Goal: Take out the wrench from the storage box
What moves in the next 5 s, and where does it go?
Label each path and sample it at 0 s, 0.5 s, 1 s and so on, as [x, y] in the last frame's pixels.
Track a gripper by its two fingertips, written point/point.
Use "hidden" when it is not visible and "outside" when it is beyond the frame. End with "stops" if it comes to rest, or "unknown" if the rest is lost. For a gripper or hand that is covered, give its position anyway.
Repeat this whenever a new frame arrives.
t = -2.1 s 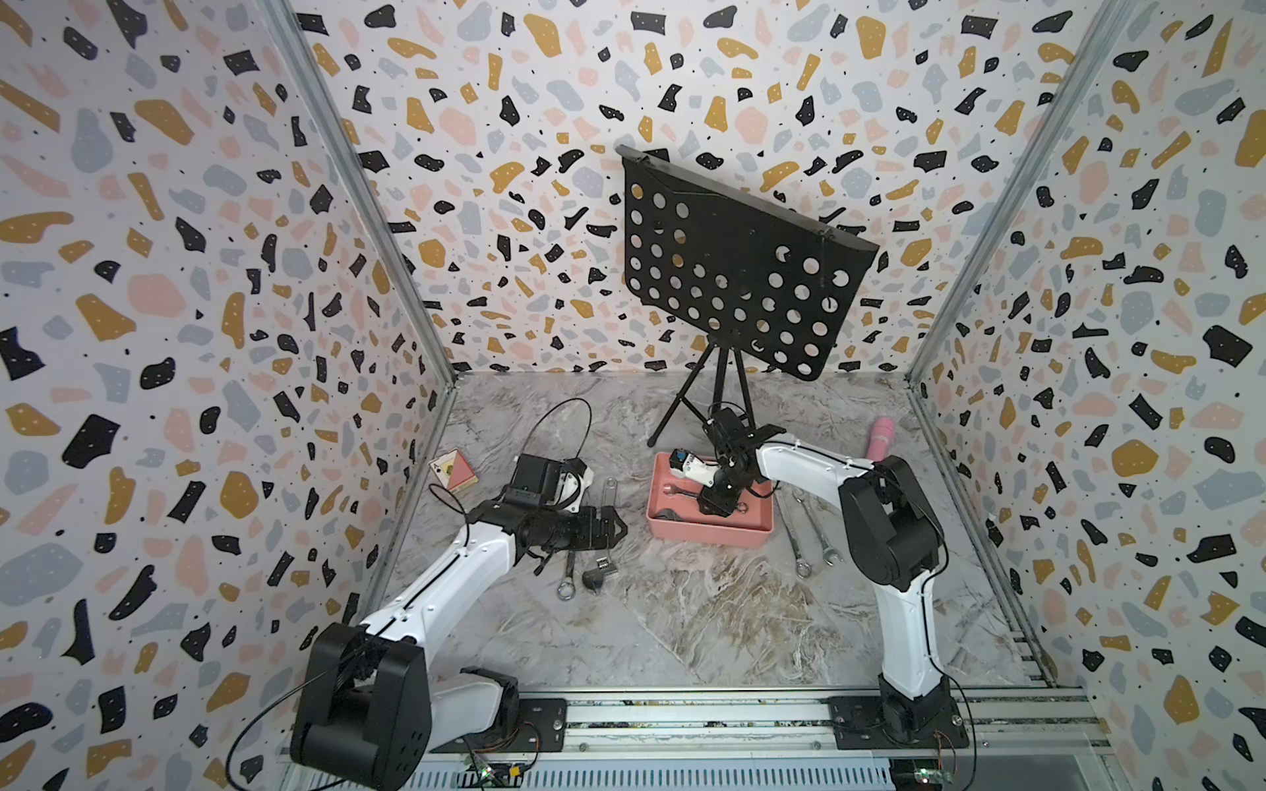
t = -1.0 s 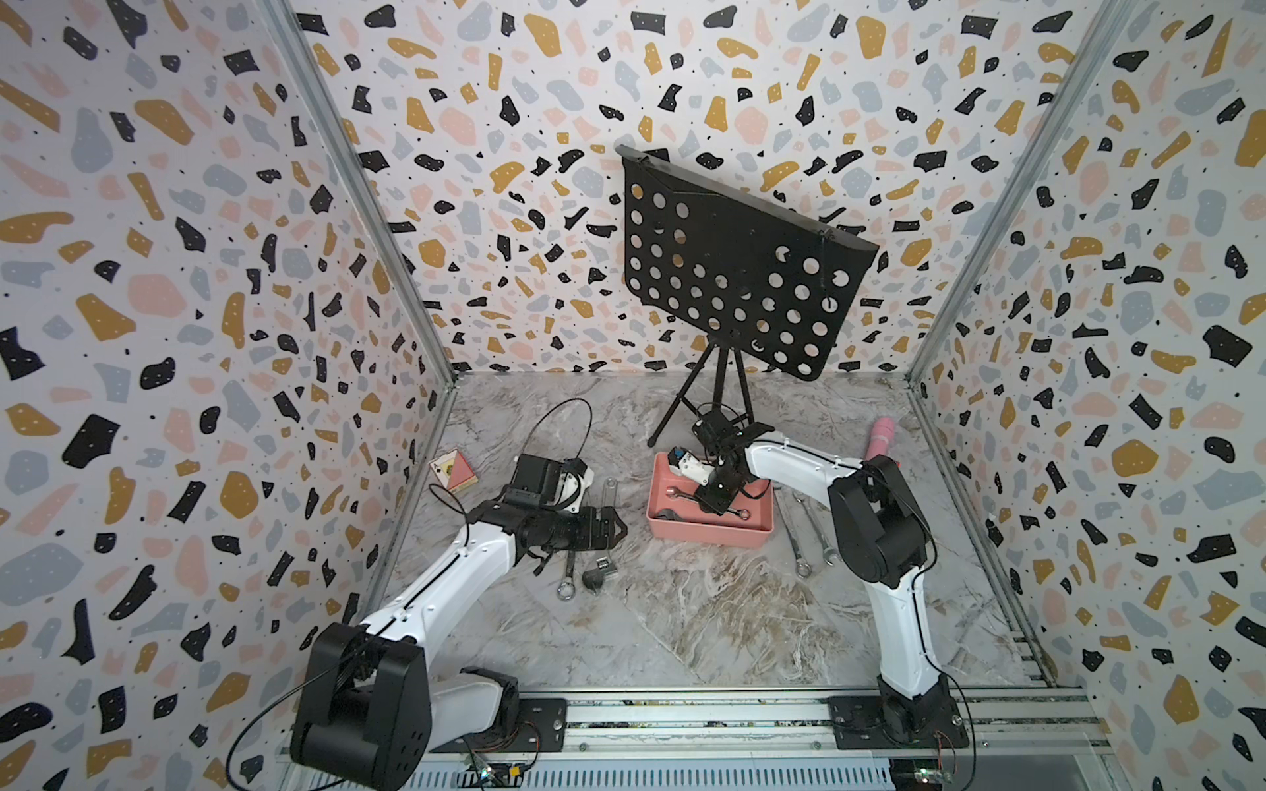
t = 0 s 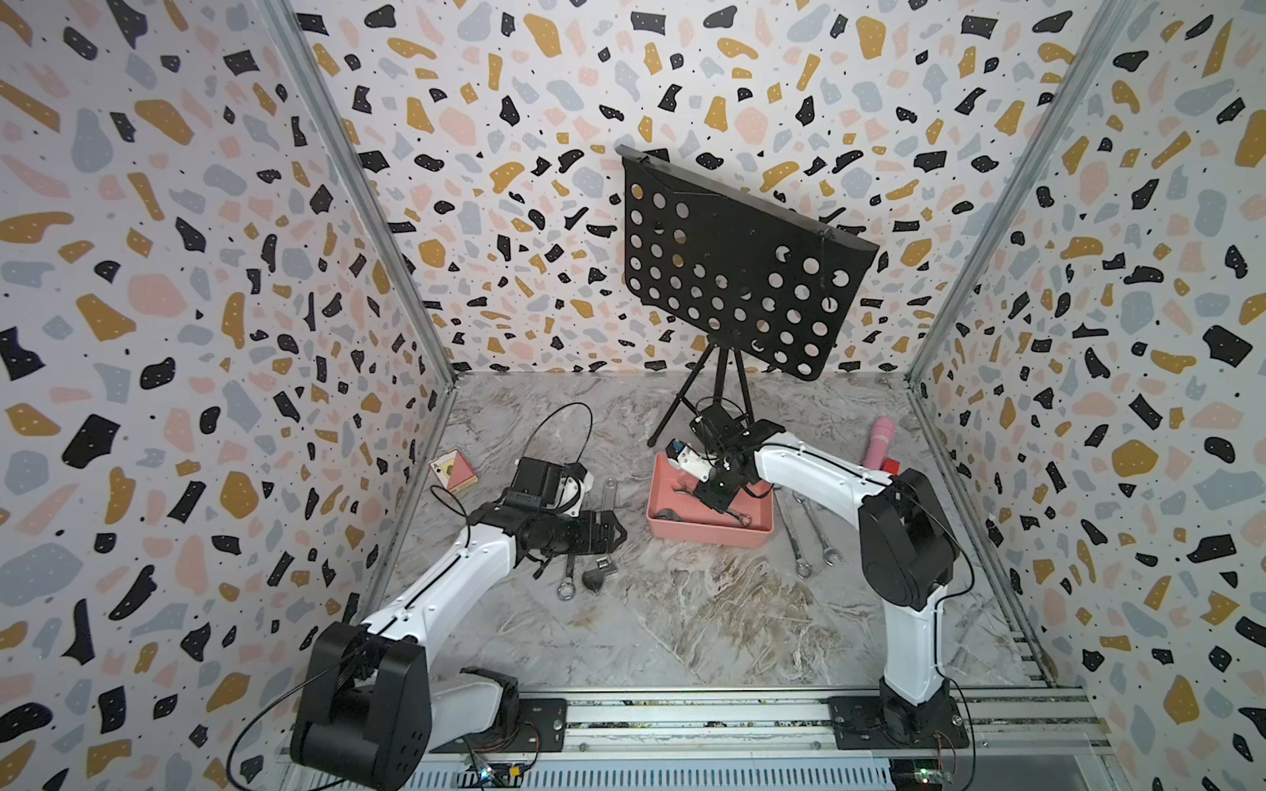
robot's right gripper: [707, 498]/[709, 494] [702, 503]/[712, 489] [703, 509]/[715, 495] [699, 505]/[705, 498] [698, 505]/[701, 500] [697, 496]/[698, 495] [692, 498]/[702, 487] [684, 501]/[695, 489] [680, 497]/[688, 489] [682, 495]/[686, 490] [691, 484]/[693, 482]

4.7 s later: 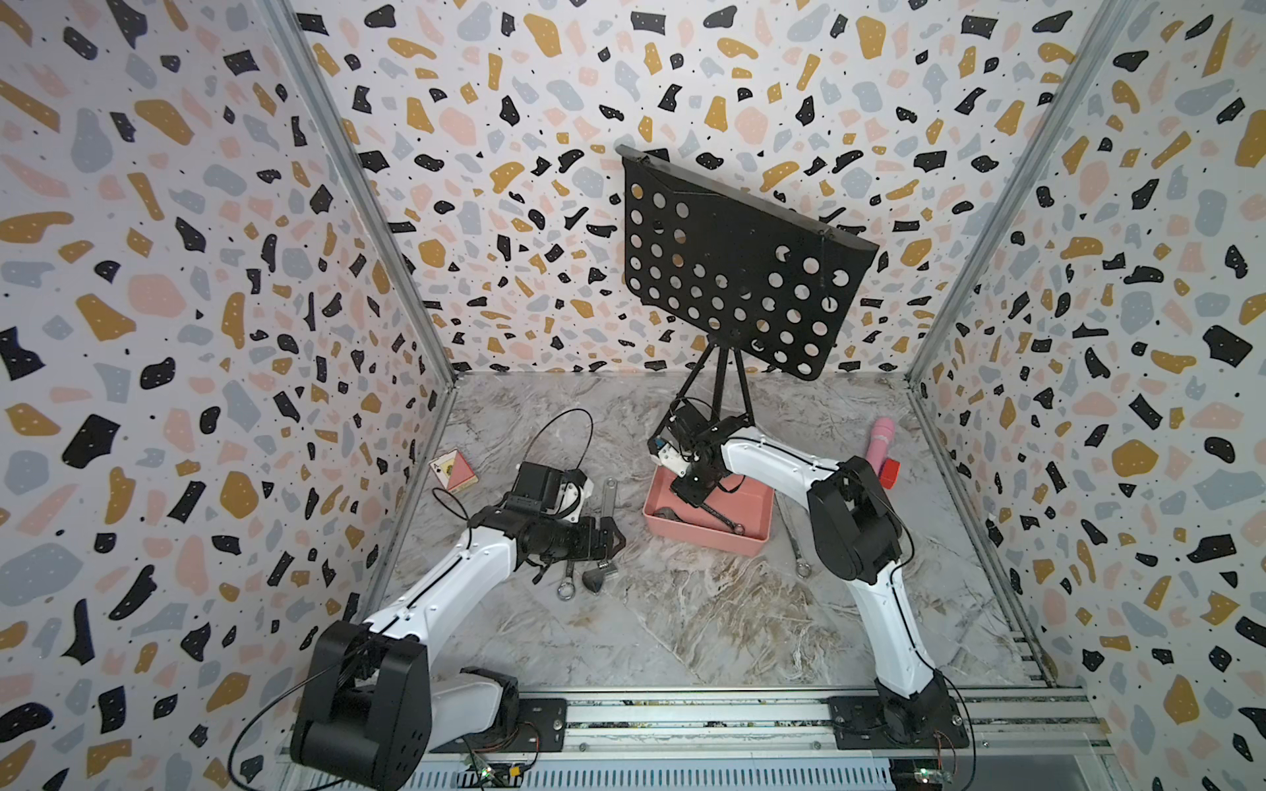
small silver wrench: [710, 508] [714, 510] [714, 510] [714, 510] [712, 510] [713, 510] [720, 499] [746, 485] [828, 518] [854, 530] [866, 524]
robot's right gripper: [686, 496]/[690, 492] [692, 477]/[694, 475] [698, 503]/[709, 491] [703, 513]/[713, 502] [704, 512]/[708, 507] [705, 509]/[709, 505] [710, 497]/[714, 493] [736, 479]/[740, 474] [829, 510]/[835, 507] [839, 520]/[841, 519] [839, 511]/[856, 506]

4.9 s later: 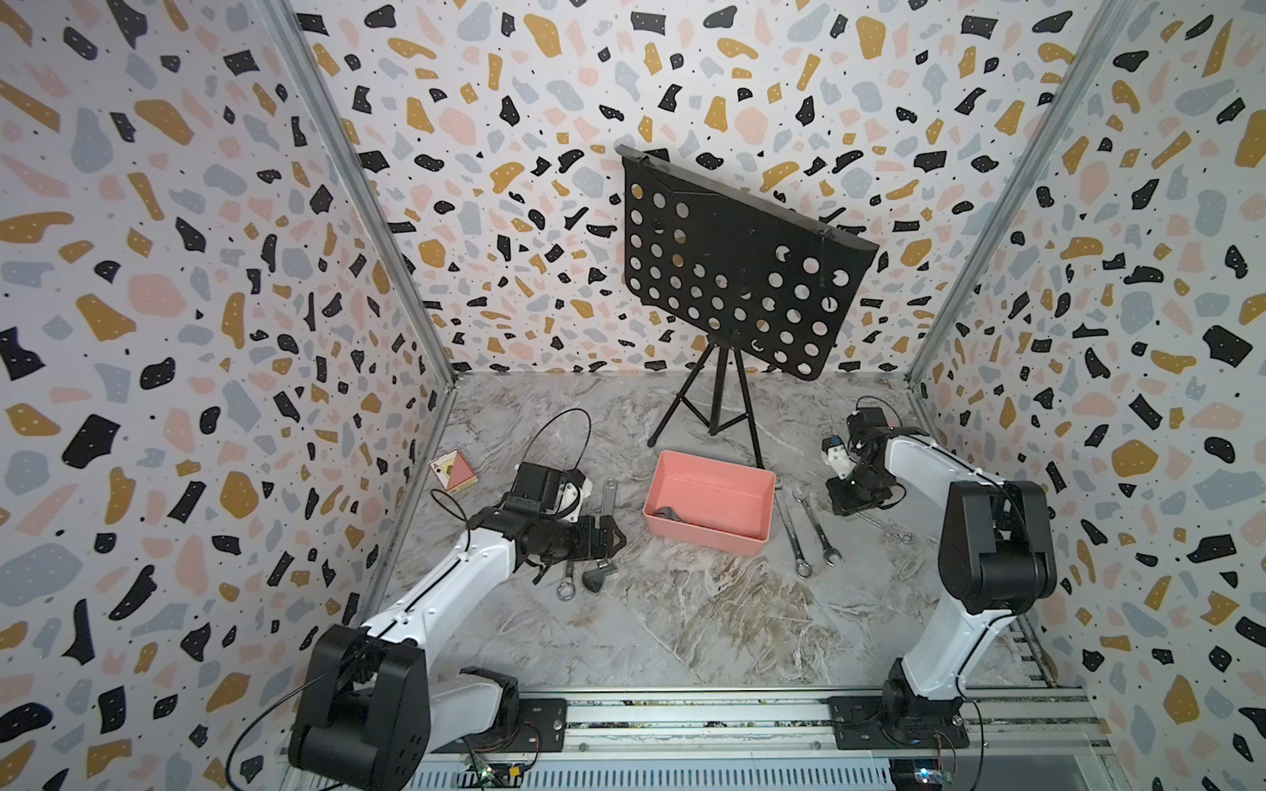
pink storage box: [708, 502] [708, 502] [708, 502] [708, 502] [708, 502] [708, 502] [708, 503] [708, 510] [706, 535] [706, 546] [706, 548]
small silver wrench: [864, 524] [876, 521] [867, 528] [849, 531] [841, 528] stops
orange-handled adjustable wrench: [702, 524] [702, 524] [702, 524] [702, 524] [702, 524] [702, 524] [702, 524] [701, 532] [696, 558] [694, 570] [694, 570]
robot's left gripper: [587, 545]/[626, 540] [588, 545]/[627, 541] [588, 545]/[627, 541] [588, 546]/[627, 542] [596, 538]/[636, 535] [631, 498]/[671, 505] [677, 478]/[710, 498] [694, 497]/[716, 528] [709, 529]/[728, 562] [701, 539]/[713, 572] [697, 529]/[705, 557]
robot's right gripper: [837, 511]/[853, 507] [843, 510]/[859, 505] [840, 510]/[851, 507] [829, 507]/[839, 506] [818, 501]/[832, 501] [822, 492]/[843, 491] [820, 519]/[847, 517] [820, 526]/[856, 521] [817, 531]/[856, 525] stops

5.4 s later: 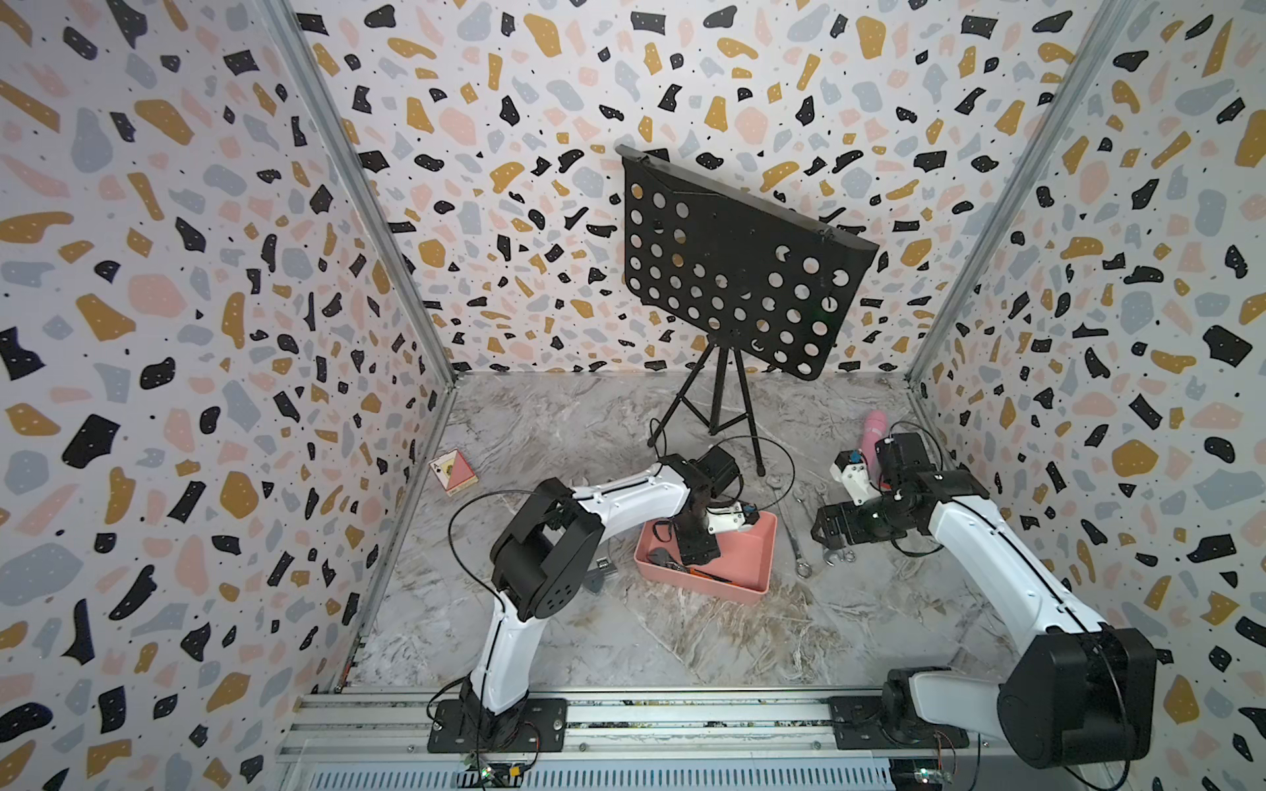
orange-handled adjustable wrench: [694, 570] [694, 571] [694, 570] [699, 562] [700, 556] [698, 556] [699, 557] [700, 557] [700, 553] [697, 533] [615, 532]
robot's left gripper: [699, 533]/[707, 563] [696, 545]/[700, 578] [698, 544]/[699, 578] [698, 524]/[700, 560] [701, 520]/[702, 555] [701, 528]/[702, 561] [700, 543]/[700, 577] [702, 556]/[702, 567] [702, 554]/[702, 564] [701, 536]/[702, 547] [610, 506]/[617, 515]
robot's right gripper: [813, 535]/[859, 528] [810, 537]/[855, 530] [811, 536]/[855, 530] [811, 536]/[855, 530] [810, 536]/[855, 530] [809, 536]/[853, 530] [809, 535]/[853, 529] [809, 535]/[853, 529] [809, 533]/[853, 527] [811, 519]/[856, 515] [787, 506]/[828, 503]

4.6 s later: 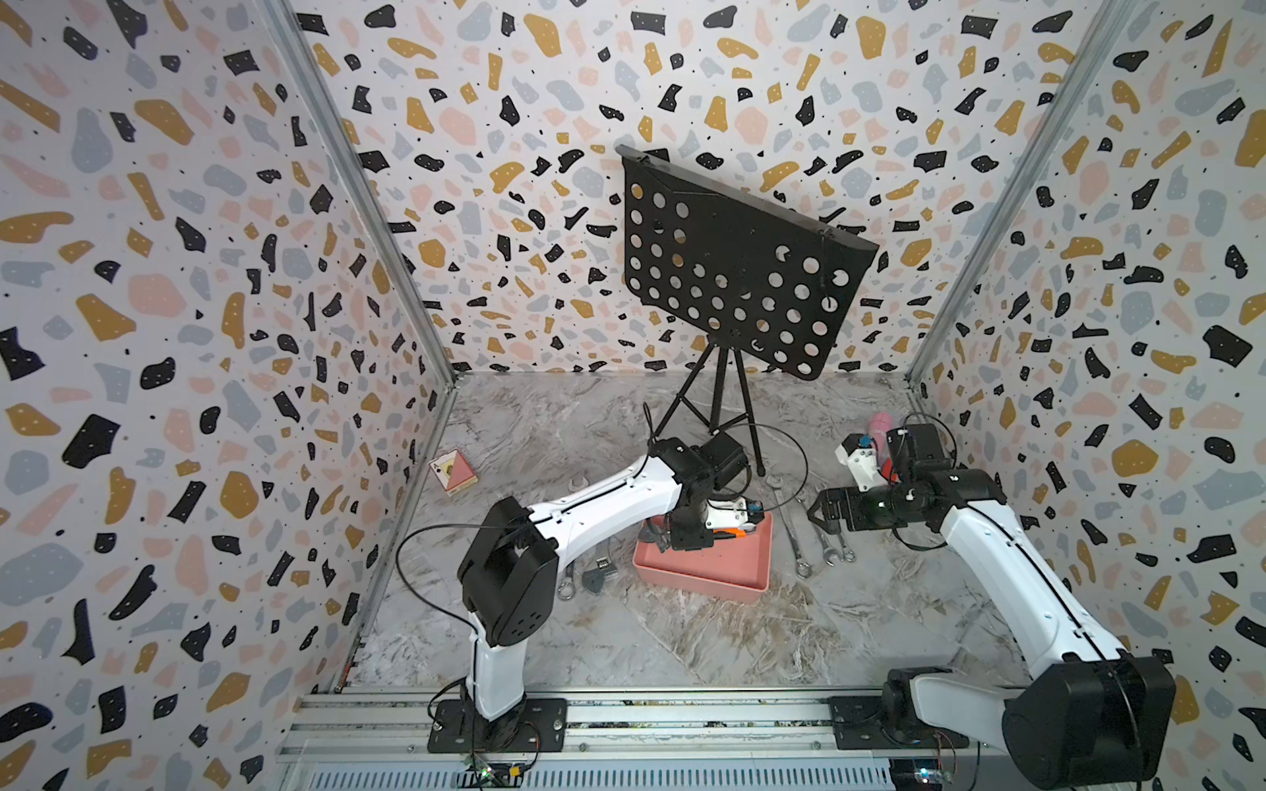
orange-handled adjustable wrench: [696, 528] [595, 533] [539, 540] stops
robot's left gripper: [697, 532]/[698, 543] [578, 511]/[587, 519] [544, 534]/[554, 535] [540, 536]/[565, 537] [504, 505]/[553, 506] [496, 500]/[545, 496] [488, 493]/[538, 487] [480, 494]/[530, 484] [487, 494]/[538, 488] stops
robot's right gripper: [809, 515]/[854, 511] [782, 505]/[822, 502] [783, 508]/[824, 505] [795, 505]/[838, 503] [856, 500]/[910, 508] [863, 503]/[915, 511] [862, 492]/[914, 498] stops

